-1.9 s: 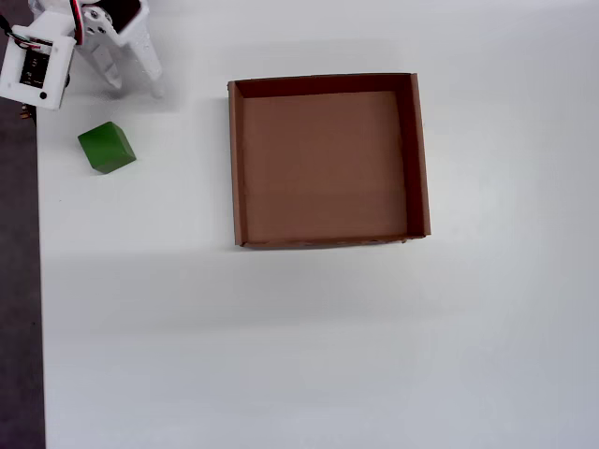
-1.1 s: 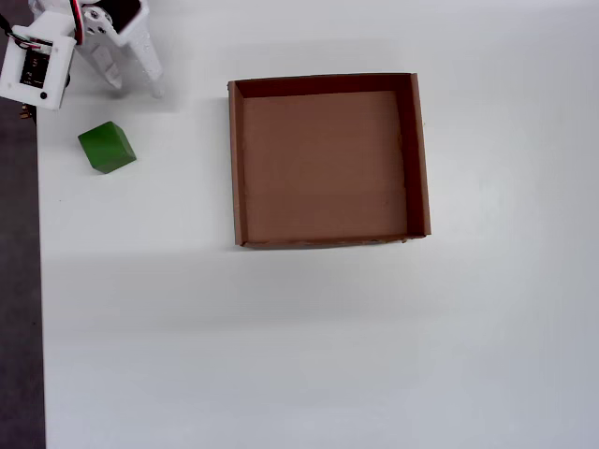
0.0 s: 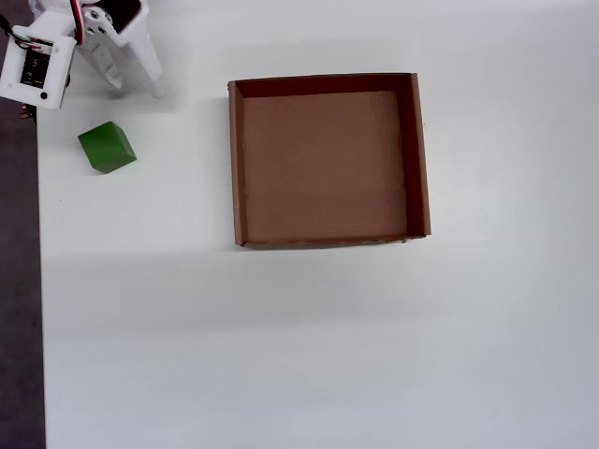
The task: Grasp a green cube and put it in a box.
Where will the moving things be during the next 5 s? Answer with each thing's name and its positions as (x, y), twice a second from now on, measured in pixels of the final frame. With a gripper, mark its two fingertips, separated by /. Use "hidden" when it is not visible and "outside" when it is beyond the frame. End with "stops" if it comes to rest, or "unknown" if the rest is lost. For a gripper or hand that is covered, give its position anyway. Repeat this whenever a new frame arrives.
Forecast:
gripper: (118, 76)/(131, 86) (118, 76)/(131, 86) (118, 76)/(131, 86) (118, 76)/(131, 86) (118, 76)/(131, 86) (118, 76)/(131, 86) (118, 76)/(131, 86) (123, 81)/(136, 90) (100, 77)/(113, 88) (82, 84)/(96, 95) (77, 90)/(93, 100)

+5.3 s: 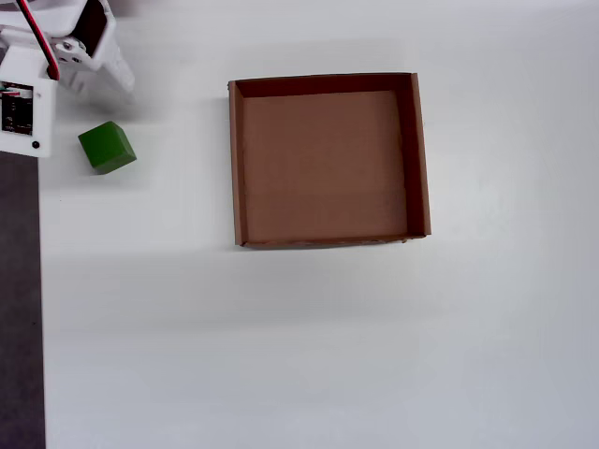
gripper: (77, 102)/(94, 111) (78, 121)/(97, 126) (55, 114)/(78, 116) (59, 136)/(85, 138) (58, 135)/(88, 134) (35, 143)/(65, 142) (63, 177)/(93, 173) (80, 176)/(109, 171) (86, 161)/(114, 155) (87, 157)/(109, 153) (86, 158)/(104, 155)

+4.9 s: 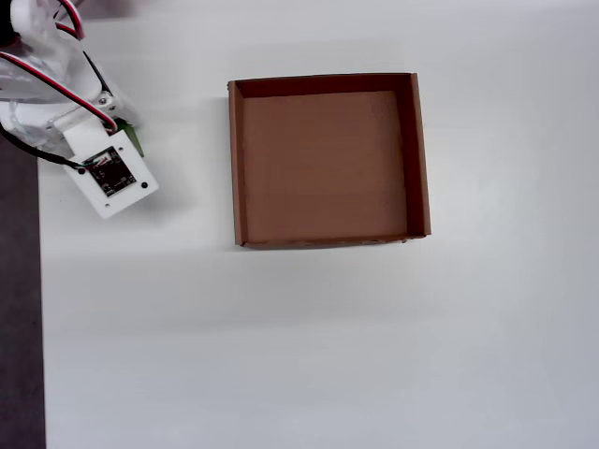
green cube: (115, 144) (117, 144) (117, 138) (116, 128) hidden hidden hidden (265, 100) (285, 119) (289, 129) hidden
gripper: (86, 158)/(105, 155) (86, 158)/(98, 156) (87, 156)/(99, 154) (94, 131)/(106, 129) (103, 111)/(116, 109) (155, 112)/(168, 108) (208, 117)/(221, 112) (240, 116)/(252, 111) (258, 135)/(270, 130) (262, 146)/(273, 142) (264, 153)/(275, 149)

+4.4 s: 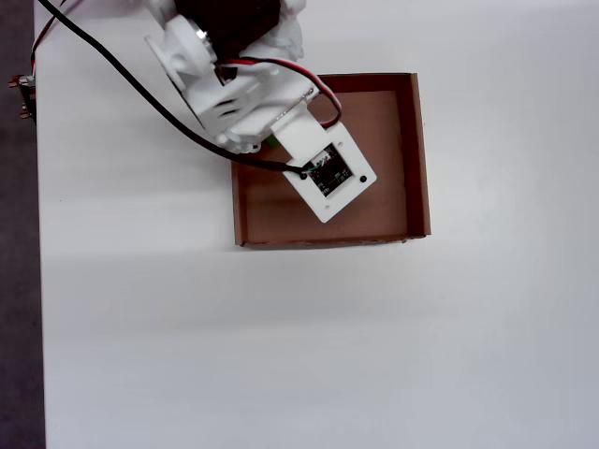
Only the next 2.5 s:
gripper: (262, 145)/(274, 140) (264, 153)/(275, 149) (271, 150)/(282, 146) (275, 145)/(286, 141) (281, 147)/(291, 143) (278, 145)/(295, 138)

